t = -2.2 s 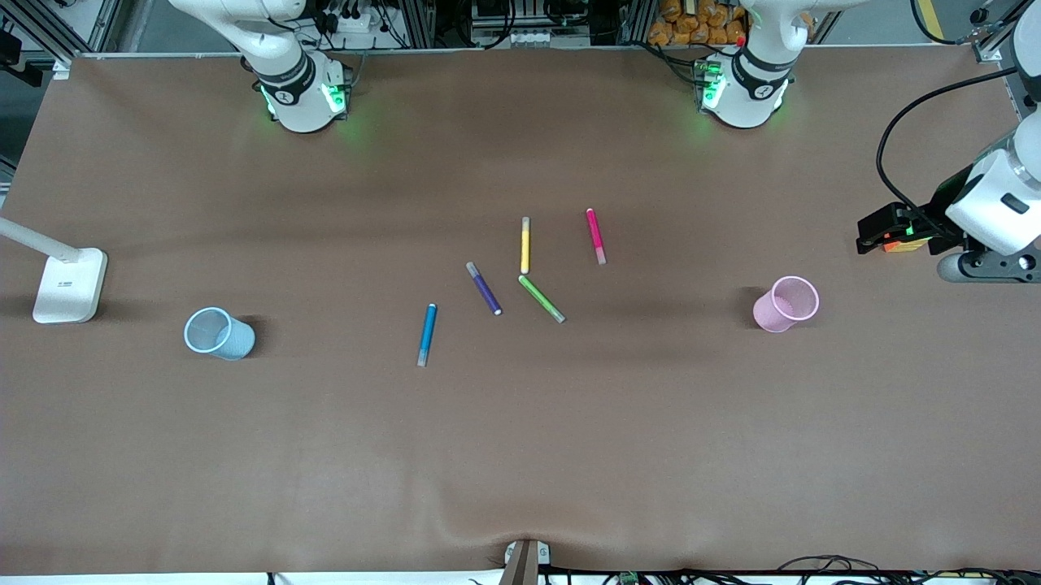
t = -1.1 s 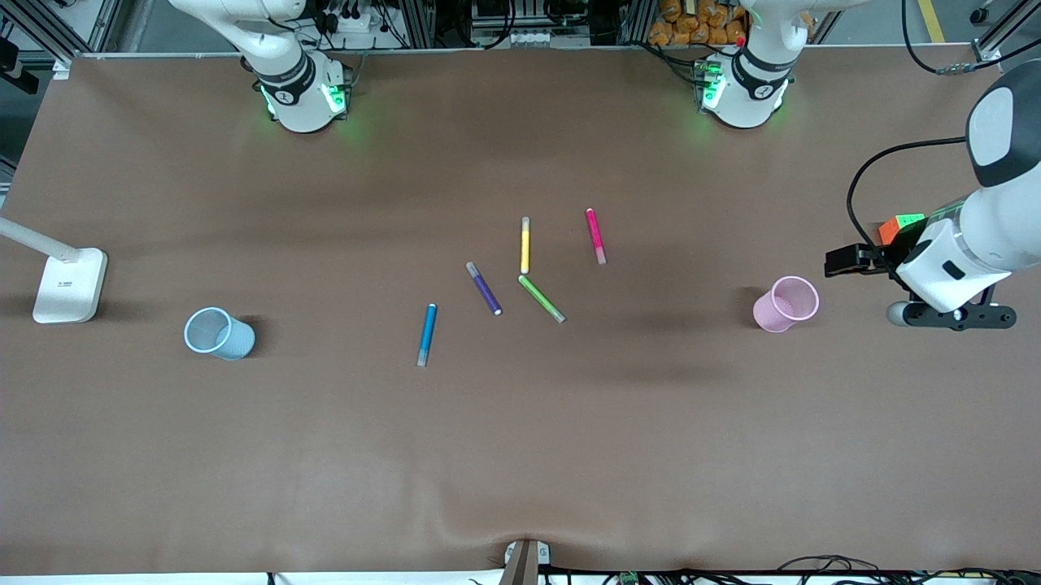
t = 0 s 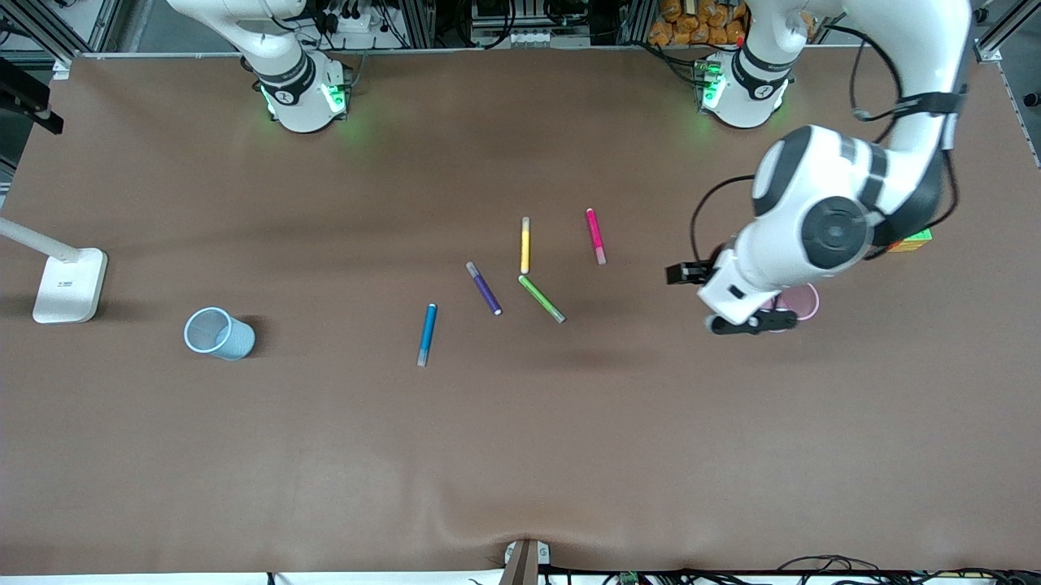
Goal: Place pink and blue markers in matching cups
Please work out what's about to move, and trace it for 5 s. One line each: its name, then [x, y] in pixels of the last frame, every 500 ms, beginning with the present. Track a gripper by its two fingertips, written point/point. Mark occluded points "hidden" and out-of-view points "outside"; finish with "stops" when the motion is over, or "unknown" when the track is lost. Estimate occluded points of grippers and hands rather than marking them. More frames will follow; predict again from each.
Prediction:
pink marker: [595, 236] [595, 236] [595, 236] [595, 236] [595, 236] [603, 240] [617, 248] [646, 259] [705, 276] [751, 289] [767, 295]
robot's left gripper: [680, 279]/[730, 275] [630, 273]/[674, 265] [592, 258]/[632, 248] [587, 266]/[621, 259] [585, 262]/[611, 257] [596, 259]/[603, 258] [604, 263]/[611, 262] [653, 290]/[660, 288] [700, 311]/[708, 311] [764, 324]/[774, 324] [799, 334]/[808, 335]
robot's right gripper: outside/[59, 129] [11, 188]/[82, 180] [34, 204]/[100, 194] [43, 212]/[107, 204] [68, 237]/[126, 234] [122, 290]/[175, 287] [243, 323]/[292, 314] [340, 341]/[386, 332] [391, 336]/[433, 328] [395, 341]/[437, 334] [406, 351]/[438, 346]

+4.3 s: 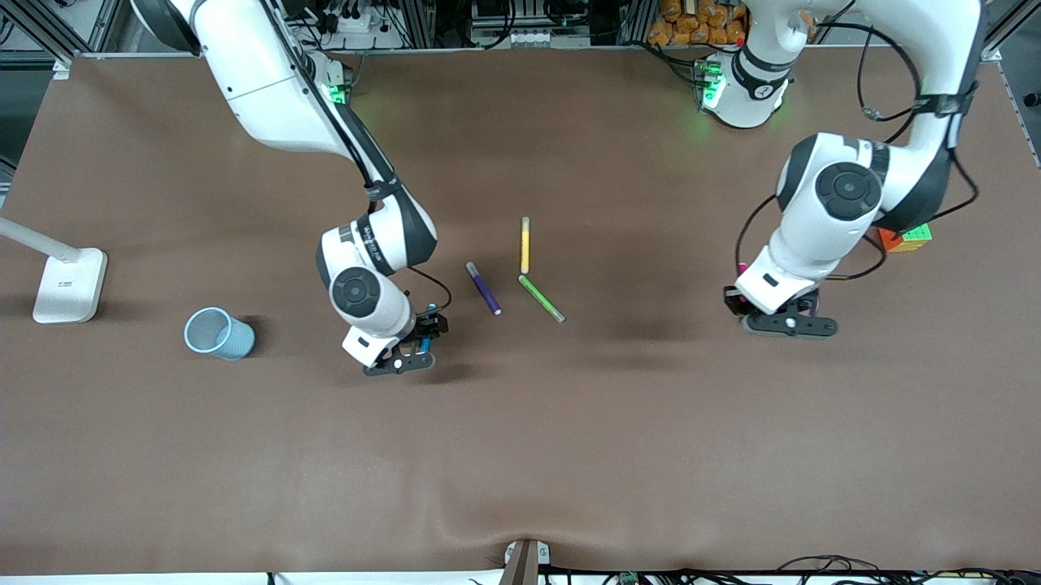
pink marker: [747, 288] [762, 293] [777, 298] [788, 302] stops
blue marker: [426, 335] hidden hidden hidden [319, 330] [286, 322] [237, 315] [213, 325] [215, 334] stops
robot's left gripper: [746, 321]/[755, 321] [790, 329]/[799, 331] [802, 338]/[812, 340] [802, 339]/[812, 341] [793, 338]/[802, 340] [781, 335]/[814, 341] [787, 332]/[839, 341] [794, 328]/[849, 337] [795, 320]/[852, 330] [797, 309]/[857, 318] [832, 294]/[900, 300]
robot's right gripper: [394, 339]/[436, 332] [401, 348]/[441, 342] [416, 354]/[426, 352] [391, 367]/[399, 365] [354, 354]/[362, 349] [290, 338]/[295, 332] [242, 319]/[244, 311] [221, 321]/[222, 312] [221, 326]/[222, 316] [181, 355]/[189, 312] [151, 349]/[174, 298]

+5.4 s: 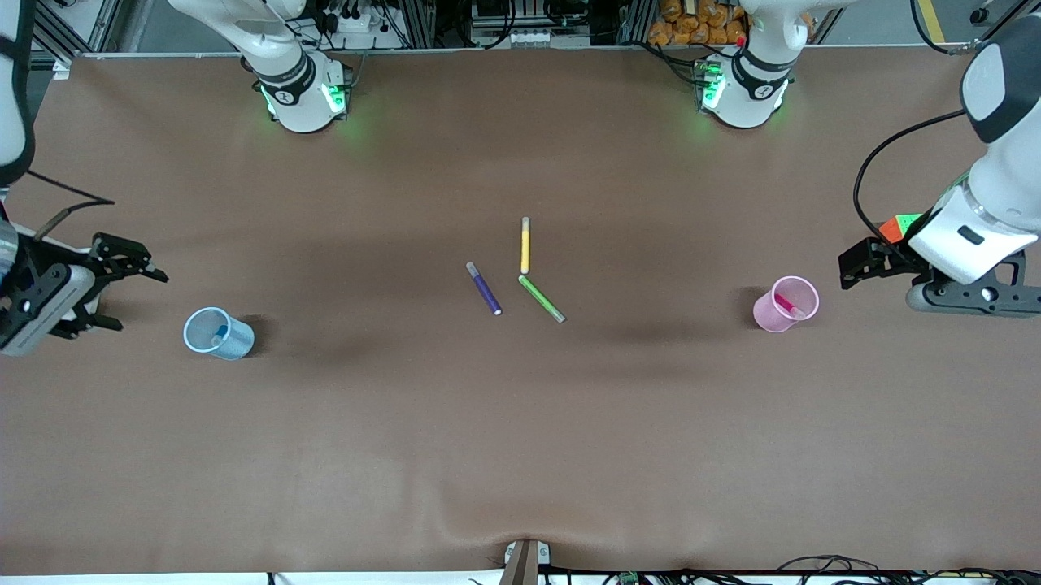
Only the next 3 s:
robot's left gripper: [849, 285]/[914, 289] [859, 247]/[928, 251] [883, 181]/[957, 185] [917, 196]/[993, 202] [930, 202]/[1004, 208] stops
robot's right gripper: [121, 323]/[163, 279] [80, 275]/[141, 251] [64, 226]/[125, 219] [67, 198]/[129, 197] stops

